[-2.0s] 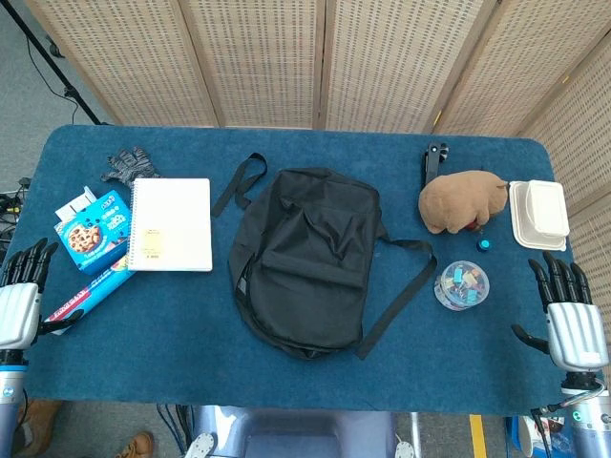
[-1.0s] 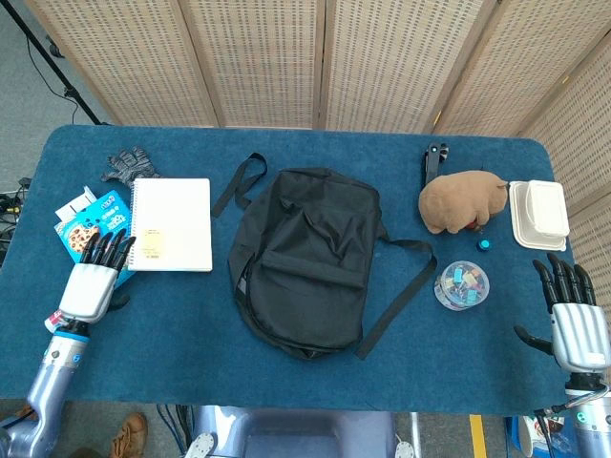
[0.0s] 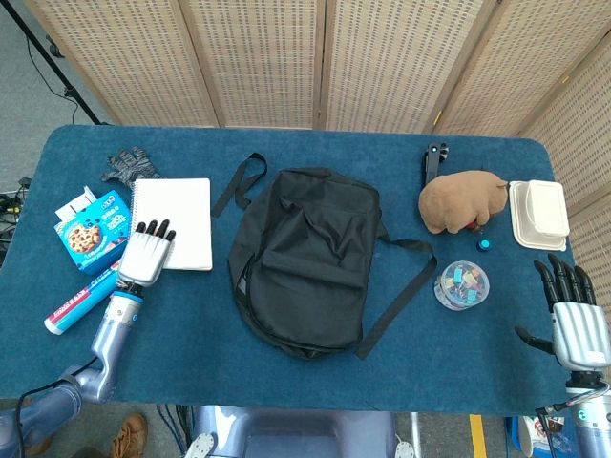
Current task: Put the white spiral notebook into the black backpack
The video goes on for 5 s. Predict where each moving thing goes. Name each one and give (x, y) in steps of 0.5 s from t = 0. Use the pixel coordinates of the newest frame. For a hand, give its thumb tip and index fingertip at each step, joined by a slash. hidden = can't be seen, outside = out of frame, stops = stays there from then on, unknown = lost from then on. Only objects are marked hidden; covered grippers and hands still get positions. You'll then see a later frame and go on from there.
white spiral notebook: (171, 223) (164, 217) (158, 208) (152, 207) (155, 210) (156, 212) (154, 212) (155, 212) (164, 225) (182, 257) (219, 295)
left robot hand: (164, 254)/(175, 232) (149, 240)/(160, 223) (140, 222)/(147, 199) (128, 214)/(136, 196) (132, 217)/(140, 199) (133, 218)/(140, 200) (130, 219)/(137, 202) (128, 221)/(135, 204) (132, 236)/(139, 219) (141, 271)/(151, 253) (171, 304)/(182, 289)
right robot hand: (516, 327)/(536, 260) (494, 338)/(499, 270) (426, 350)/(414, 286) (362, 365)/(337, 308) (338, 357)/(313, 312) (328, 343)/(311, 308) (324, 331)/(314, 309) (330, 316)/(321, 296) (343, 293)/(335, 270) (358, 271)/(352, 246) (352, 267)/(345, 242)

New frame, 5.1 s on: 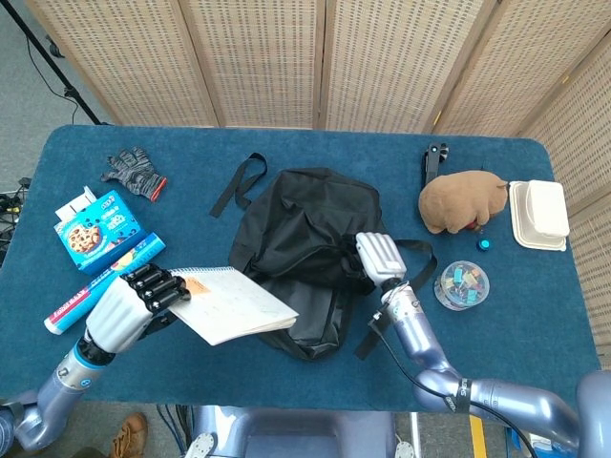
white spiral notebook: (227, 302) (264, 314) (284, 312) (287, 311) (290, 311) (293, 304) (291, 295) (287, 289) (289, 285) (298, 285) (305, 284)
left robot hand: (179, 311)/(189, 296) (218, 323)/(232, 309) (248, 320)/(264, 310) (261, 324)/(277, 316) (266, 325)/(281, 318) (271, 316)/(284, 307) (271, 306)/(282, 294) (268, 299)/(278, 286) (270, 294)/(280, 282) (282, 295)/(293, 283) (291, 294)/(303, 281)
right robot hand: (349, 267)/(343, 242) (348, 265)/(340, 241) (352, 262)/(345, 237) (355, 261)/(347, 236) (354, 263)/(346, 237) (352, 265)/(344, 241) (352, 266)/(344, 242) (350, 267)/(343, 242) (346, 268)/(338, 244) (338, 268)/(330, 244) (327, 273)/(318, 251)

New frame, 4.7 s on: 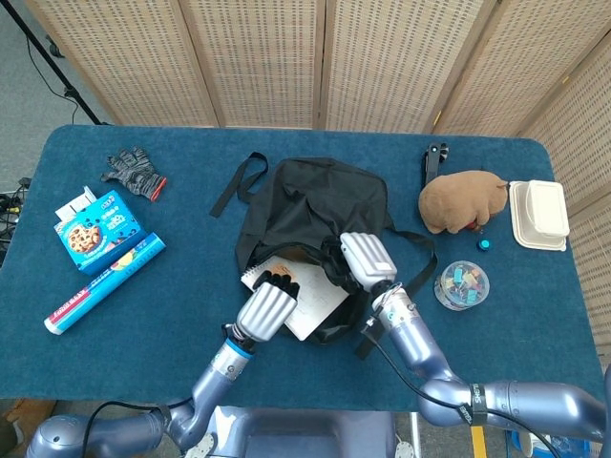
left robot hand: (286, 297)/(298, 285) (295, 292)/(306, 278) (299, 287)/(310, 271) (297, 284)/(309, 269) (290, 290)/(307, 271) (265, 290)/(285, 263) (231, 297)/(257, 259) (183, 289)/(205, 243) (161, 278)/(177, 229) (154, 269)/(166, 220) (142, 270)/(145, 211)
right robot hand: (333, 267)/(326, 244) (323, 277)/(312, 256) (318, 283)/(306, 262) (322, 280)/(311, 258) (328, 274)/(318, 251) (335, 273)/(325, 250) (342, 273)/(332, 250) (331, 297)/(321, 275) (299, 344)/(285, 281) (324, 335)/(307, 258) (399, 308)/(385, 236)

